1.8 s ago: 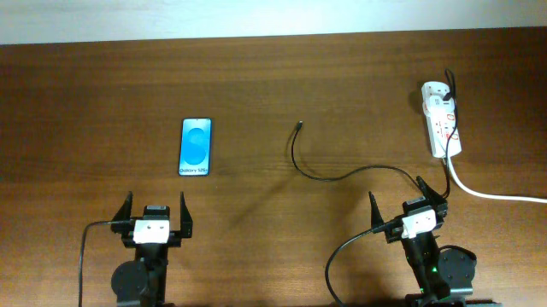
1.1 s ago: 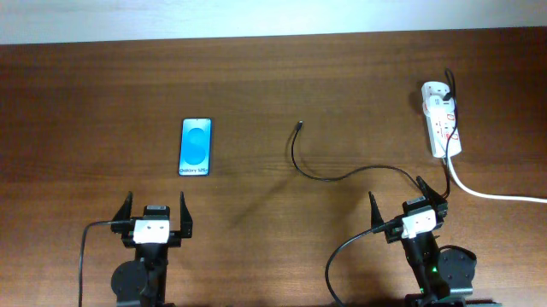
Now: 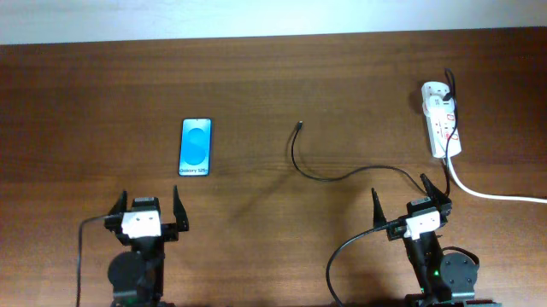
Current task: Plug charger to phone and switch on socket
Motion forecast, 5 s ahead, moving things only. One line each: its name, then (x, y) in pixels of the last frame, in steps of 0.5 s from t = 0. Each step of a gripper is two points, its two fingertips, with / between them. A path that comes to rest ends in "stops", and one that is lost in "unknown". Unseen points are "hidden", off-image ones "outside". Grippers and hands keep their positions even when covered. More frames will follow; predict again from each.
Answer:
blue Galaxy phone: (196, 147) (196, 147) (196, 147) (196, 147) (197, 147) (197, 146) (206, 138) (246, 124) (262, 131) (268, 134) (271, 134)
robot's left gripper: (126, 194)/(174, 189) (132, 99)/(179, 102) (160, 133)/(199, 129) (178, 144)/(214, 143) (184, 151)/(212, 149) (184, 147)/(212, 144) (187, 146)/(215, 141) (245, 135)/(257, 106) (257, 146)/(269, 117) (265, 145)/(275, 116) (267, 146)/(278, 117)
robot's right gripper: (374, 190)/(419, 176) (382, 135)/(429, 117) (350, 128)/(383, 122) (350, 132)/(383, 126) (350, 132)/(383, 128) (350, 131)/(383, 128) (350, 124)/(383, 121) (351, 106)/(383, 116) (278, 123)/(310, 129) (268, 126)/(284, 130) (273, 128)/(276, 128)

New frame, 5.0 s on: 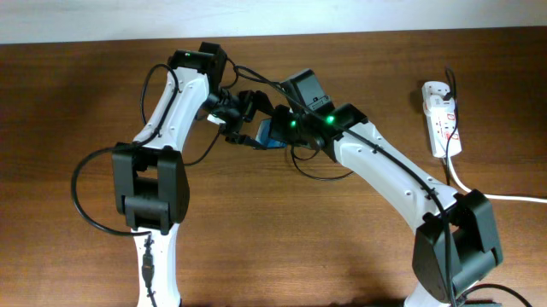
blue Galaxy phone: (271, 134) (283, 89) (295, 44) (274, 33) (278, 26) (248, 47) (228, 66) (222, 77) (219, 78) (220, 75) (224, 76)
black charger cable: (396, 168) (396, 168) (396, 168) (396, 168) (396, 168) (396, 168) (396, 168) (396, 168) (386, 167) (361, 167) (350, 166)
robot's left gripper: (267, 146)/(278, 117) (279, 103)/(285, 93) (266, 62)/(268, 46) (273, 39)/(274, 18) (281, 19)/(281, 16) (261, 20)/(261, 19) (220, 70)/(220, 68) (223, 71)/(223, 69) (223, 71)/(223, 69) (228, 62)/(228, 61) (233, 63)/(233, 62)
robot's right gripper: (273, 128)/(276, 128) (352, 93)/(352, 93) (306, 41)/(306, 42) (280, 33)/(280, 34) (282, 35)/(283, 41) (334, 48)/(361, 71) (293, 115)/(312, 125) (288, 126)/(299, 132) (297, 126)/(297, 126) (239, 135)/(239, 135) (232, 124)/(232, 124)

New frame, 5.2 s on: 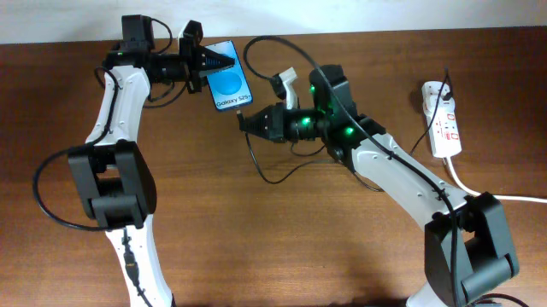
blue Galaxy phone: (227, 76) (229, 76) (231, 77) (232, 77) (240, 85) (256, 111) (245, 134) (241, 144) stops
robot's left gripper: (233, 63)/(233, 62) (234, 63)/(234, 62) (238, 64)/(238, 62) (240, 65)/(239, 64) (248, 68)/(248, 67) (263, 107)/(264, 106) (251, 134)/(252, 133) (234, 139)/(248, 135) (174, 108)/(194, 104) (147, 76)/(189, 66) (147, 76)/(188, 66)
robot's right gripper: (242, 127)/(242, 127) (241, 126)/(241, 126) (245, 123)/(245, 123) (246, 122)/(246, 122) (253, 113)/(256, 115) (355, 126)/(366, 129) (362, 135)/(374, 138) (360, 135)/(376, 139) (384, 131)/(401, 137) (450, 141)/(470, 153) (471, 124)/(498, 146)

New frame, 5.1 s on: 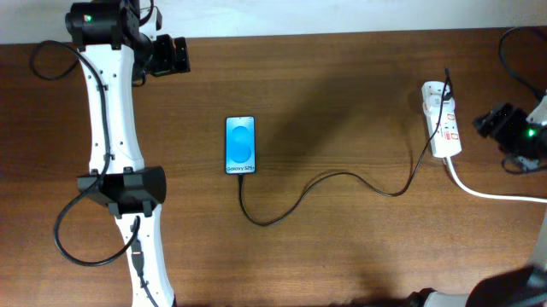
robot's left gripper: (147, 76)/(188, 67) (147, 76)/(188, 67) (147, 76)/(188, 66) (147, 76)/(188, 66) (147, 76)/(188, 66) (147, 76)/(188, 66) (147, 76)/(188, 66) (147, 76)/(188, 66) (147, 76)/(188, 67) (146, 76)/(188, 66) (140, 66)/(183, 57)
robot's right gripper: (476, 119)/(501, 141) (465, 114)/(493, 137) (452, 111)/(480, 134) (449, 114)/(476, 138) (488, 99)/(520, 124) (386, 121)/(433, 119) (388, 121)/(435, 119) (389, 115)/(436, 112) (395, 176)/(444, 172) (382, 187)/(427, 181) (382, 187)/(427, 181)

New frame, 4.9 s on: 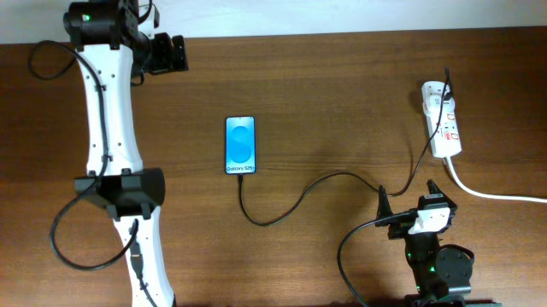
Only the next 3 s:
robot's left gripper: (143, 73)/(185, 64) (134, 141)/(182, 140) (141, 186)/(189, 190) (139, 192)/(187, 195) stops

